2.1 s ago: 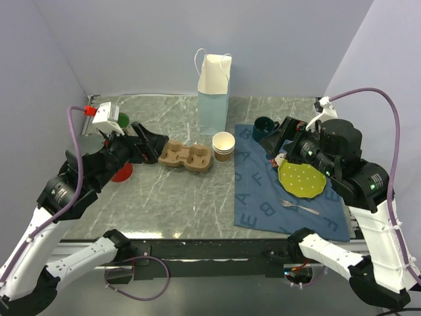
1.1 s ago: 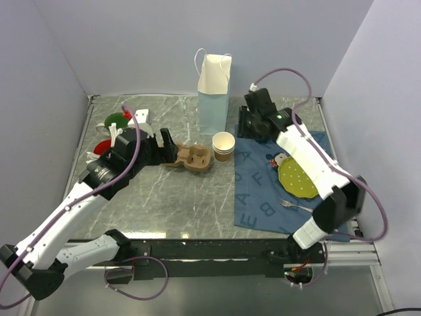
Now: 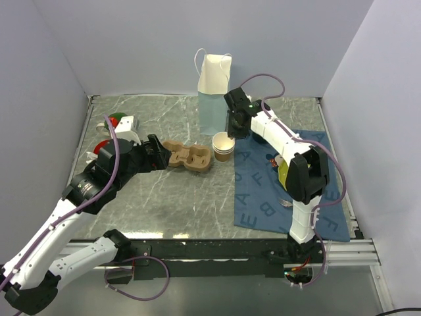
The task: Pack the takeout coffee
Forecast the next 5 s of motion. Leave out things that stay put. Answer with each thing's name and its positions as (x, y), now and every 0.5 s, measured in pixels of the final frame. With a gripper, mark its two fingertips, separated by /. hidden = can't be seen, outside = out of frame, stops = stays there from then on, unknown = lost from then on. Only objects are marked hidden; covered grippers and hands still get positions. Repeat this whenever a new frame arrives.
robot's left gripper: (146, 154)/(170, 152) (146, 151)/(170, 149) (146, 151)/(170, 149) (146, 151)/(169, 149) (170, 156)/(184, 156) (196, 144)/(201, 142) (203, 143)/(206, 141) (206, 146)/(209, 144) (208, 148)/(211, 146) (209, 149)/(212, 147) (209, 152)/(213, 151)
robot's right gripper: (232, 138)/(236, 138) (234, 142)/(234, 142) (234, 142)/(235, 142) (233, 141)/(233, 141) (232, 142)/(232, 142) (232, 143)/(232, 143) (233, 142)/(233, 142) (233, 142)/(233, 142) (234, 145)/(234, 145) stops

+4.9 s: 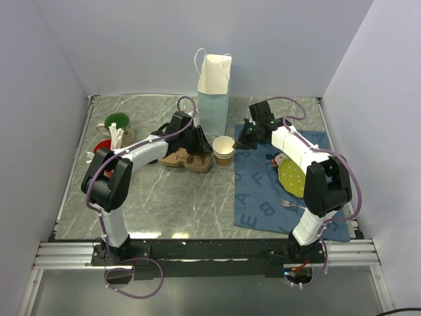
robot's right gripper: (234, 147)/(234, 147) (235, 147)/(235, 147) (235, 147)/(235, 147) (235, 147)/(235, 147) (235, 147)/(235, 147) (235, 148)/(235, 148) (235, 148)/(235, 148) (235, 147)/(237, 148) (223, 135)/(227, 135) (213, 148)/(216, 147) (216, 151)/(216, 151)

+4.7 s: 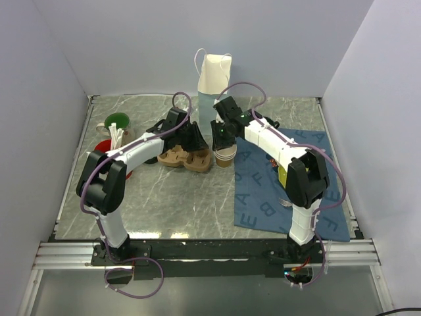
robot's left gripper: (204, 148)/(208, 147) (206, 148)/(210, 146) (212, 148)/(216, 146) (211, 149)/(215, 147) (211, 149)/(215, 147) (211, 149)/(215, 147) (208, 148)/(213, 146) (209, 148)/(213, 146) (212, 151)/(216, 149) stops

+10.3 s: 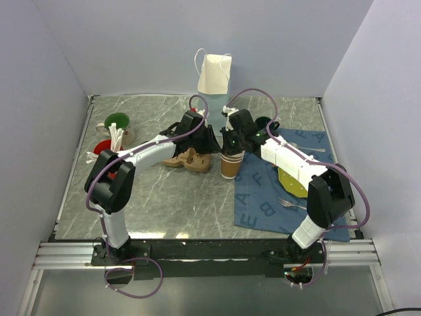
brown paper cup: (232, 161) (232, 161) (232, 161) (231, 155) (231, 149) (230, 149) (229, 151) (229, 151) (229, 147) (224, 151) (207, 170)
robot's left gripper: (217, 152)/(221, 151) (217, 152)/(221, 151) (217, 152)/(221, 151) (213, 158)/(217, 158) (206, 152)/(210, 151) (201, 141)/(207, 139) (182, 120)/(191, 117) (181, 132)/(191, 129) (181, 132)/(191, 129) (176, 128)/(186, 124) (129, 118)/(150, 107)
robot's right gripper: (224, 151)/(224, 151) (224, 150)/(224, 150) (224, 149)/(224, 149) (224, 141)/(224, 141) (224, 138)/(224, 138) (225, 134)/(225, 134) (225, 132)/(225, 132) (229, 136)/(235, 135) (225, 145)/(228, 144) (227, 128)/(227, 128) (191, 175)/(191, 175)

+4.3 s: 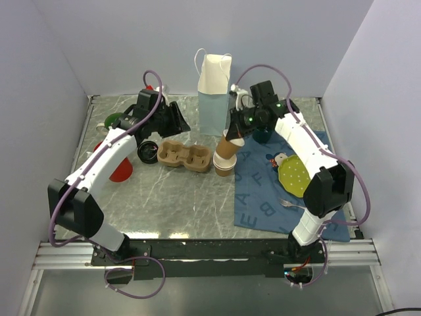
brown paper cup: (230, 145) (213, 163) (196, 182) (187, 191) stops
robot's left gripper: (180, 132)/(189, 129) (150, 121)/(167, 113) (111, 118)/(134, 104) (120, 124)/(143, 113) (134, 129)/(157, 122) (139, 141)/(158, 137) (145, 135)/(159, 128) (146, 144)/(154, 138) (145, 147)/(153, 141) (150, 144)/(152, 142) (152, 144)/(152, 144)
robot's right gripper: (227, 138)/(227, 138) (201, 159)/(201, 159) (181, 191)/(181, 191) (180, 197)/(185, 191) (224, 187)/(228, 185) (224, 171)/(228, 169) (226, 168)/(231, 167) (230, 169)/(235, 167) (229, 169)/(234, 168) stops

